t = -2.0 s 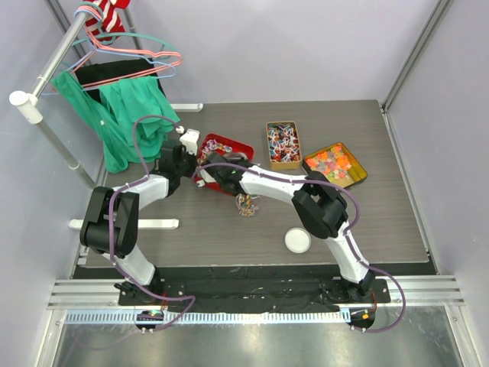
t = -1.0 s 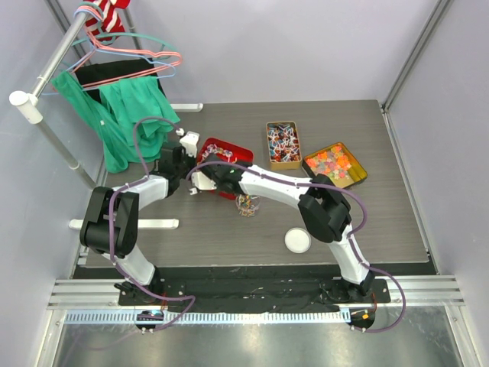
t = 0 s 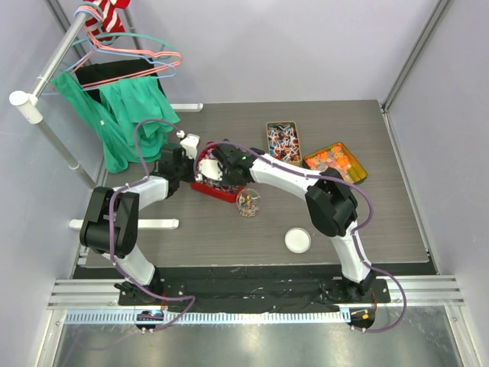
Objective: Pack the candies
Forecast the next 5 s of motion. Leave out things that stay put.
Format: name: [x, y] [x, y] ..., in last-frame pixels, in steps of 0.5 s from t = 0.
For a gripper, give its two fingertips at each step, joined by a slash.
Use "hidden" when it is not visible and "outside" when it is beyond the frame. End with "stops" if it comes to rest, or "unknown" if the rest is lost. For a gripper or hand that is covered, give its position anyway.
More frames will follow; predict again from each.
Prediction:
red candy tray: [221, 171] [219, 169] [216, 167] [216, 165] [215, 162] [218, 163] [220, 164] [220, 165] [219, 164] stops
robot's left gripper: [195, 170]/[196, 170] [192, 166]/[193, 166] [191, 165]/[191, 165] [190, 163]/[190, 163] [189, 162]/[190, 162] [192, 163]/[193, 163] stops
robot's right gripper: [238, 180]/[238, 178] [235, 178]/[235, 176] [231, 179]/[231, 177] [228, 176]/[229, 174] [228, 174]/[228, 172] [230, 176]/[230, 174] [229, 173]/[229, 171] [225, 174]/[226, 172] stops

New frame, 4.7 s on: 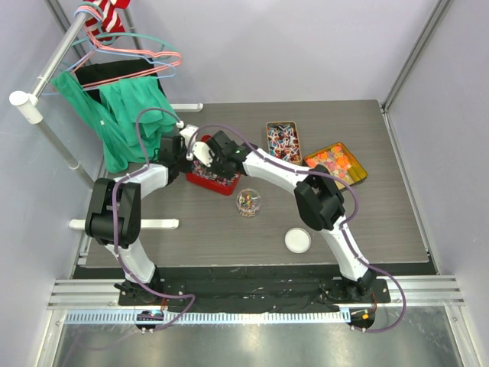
red candy tray: [216, 164] [216, 163] [215, 161] [216, 161] [217, 161] [219, 161] [222, 164] [225, 168] [228, 172] stops
robot's left gripper: [191, 162]/[192, 162] [192, 158]/[192, 158] [192, 158]/[193, 158] [192, 159]/[193, 159] [193, 159]/[194, 159] [195, 159]/[195, 160] [197, 160]/[198, 161] [202, 166]/[204, 167] stops
robot's right gripper: [222, 175]/[223, 173] [222, 171]/[223, 169] [222, 173]/[223, 171] [224, 172]/[225, 170] [226, 170]/[227, 169] [229, 169]/[230, 168] [231, 170]/[232, 169] [237, 166]/[238, 166] [238, 170]/[240, 168] [235, 174]/[236, 172] [232, 182]/[232, 181]

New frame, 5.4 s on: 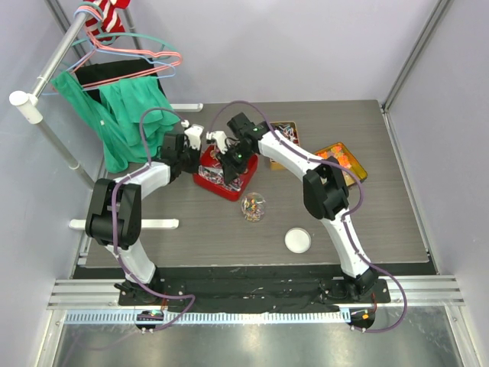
metal scoop: [222, 174] [225, 169] [228, 165] hidden hidden hidden hidden hidden [239, 169] [254, 185] [260, 198]
robot's left gripper: [199, 164]/[201, 164] [197, 154]/[203, 156] [197, 157]/[203, 159] [196, 159]/[202, 161] [196, 158]/[202, 160] [196, 158]/[202, 160] [196, 159]/[202, 160] [195, 158]/[201, 160] [189, 157]/[195, 159] [185, 161]/[191, 163] [182, 165]/[188, 167]
robot's right gripper: [225, 183]/[226, 182] [226, 180]/[226, 180] [233, 170]/[238, 163] [231, 184]/[236, 175] [237, 181]/[242, 173] [236, 181]/[240, 175] [237, 177]/[238, 176] [241, 177]/[242, 176] [257, 172]/[258, 170] [278, 190]/[279, 189] [290, 201]/[290, 199]

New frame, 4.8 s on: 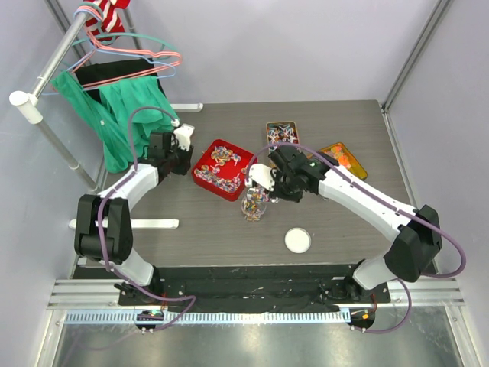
red candy tray: [225, 170] [225, 170] [225, 170] [225, 170] [225, 170] [225, 169] [223, 168] [218, 164] [214, 150] [220, 155] [228, 167]
robot's left gripper: [183, 164]/[190, 166] [182, 165]/[188, 167] [181, 164]/[188, 167] [182, 161]/[190, 164] [187, 159]/[197, 163] [193, 163]/[200, 166] [196, 164]/[197, 165] [190, 165]/[190, 165] [187, 142]/[187, 142] [189, 146]/[189, 146] [202, 162]/[203, 162]
robot's right gripper: [287, 197]/[287, 195] [289, 197]/[289, 196] [289, 191]/[288, 189] [288, 188]/[287, 187] [282, 158]/[282, 156] [255, 155]/[256, 153] [256, 155]/[257, 153] [275, 143]/[276, 141] [276, 146]/[277, 144] [278, 146]/[279, 145] [272, 149]/[273, 147]

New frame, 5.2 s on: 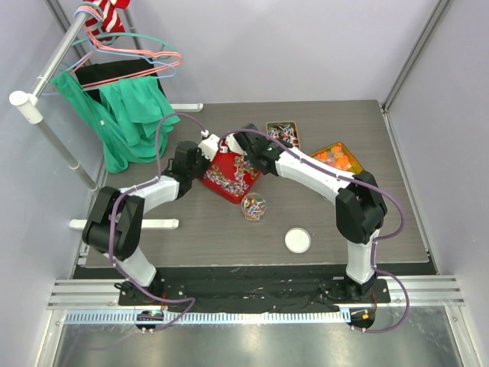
robot's left gripper: [203, 162]/[203, 163] [195, 155]/[205, 160] [198, 138]/[212, 143] [217, 150]/[224, 151] [226, 155]/[226, 155] [228, 153]/[228, 153] stops
robot's right gripper: [274, 147]/[274, 146] [272, 155]/[273, 154] [262, 163]/[263, 161] [253, 168]/[253, 167] [255, 171]/[256, 169] [253, 164]/[256, 158] [253, 167]/[258, 157] [258, 169]/[261, 160] [255, 170]/[258, 164] stops

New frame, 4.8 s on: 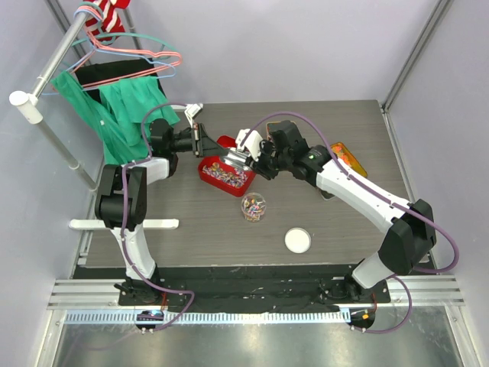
red candy tray: [229, 166] [229, 166] [229, 166] [229, 166] [229, 166] [227, 165] [221, 164] [221, 157] [225, 155] [227, 156] [225, 152]
metal scoop: [239, 160] [240, 160] [244, 160] [247, 155] [248, 149] [249, 152] hidden hidden [254, 153] [252, 153] [247, 138]
robot's left gripper: [229, 152]/[229, 152] [229, 152]/[229, 152] [233, 154]/[233, 154] [200, 155]/[218, 157] [185, 156]/[205, 162] [197, 161]/[203, 164] [197, 162]/[197, 162] [192, 149]/[193, 149] [194, 147]/[194, 147] [200, 147]/[200, 147] [197, 137]/[197, 138]
robot's right gripper: [253, 171]/[256, 163] [256, 167]/[256, 165] [259, 169]/[260, 167] [266, 162]/[267, 160] [266, 156]/[267, 154] [268, 160]/[269, 158] [277, 151]/[278, 149] [279, 145]/[279, 142] [265, 155]/[264, 153] [262, 156]/[261, 154] [276, 144]/[276, 142]

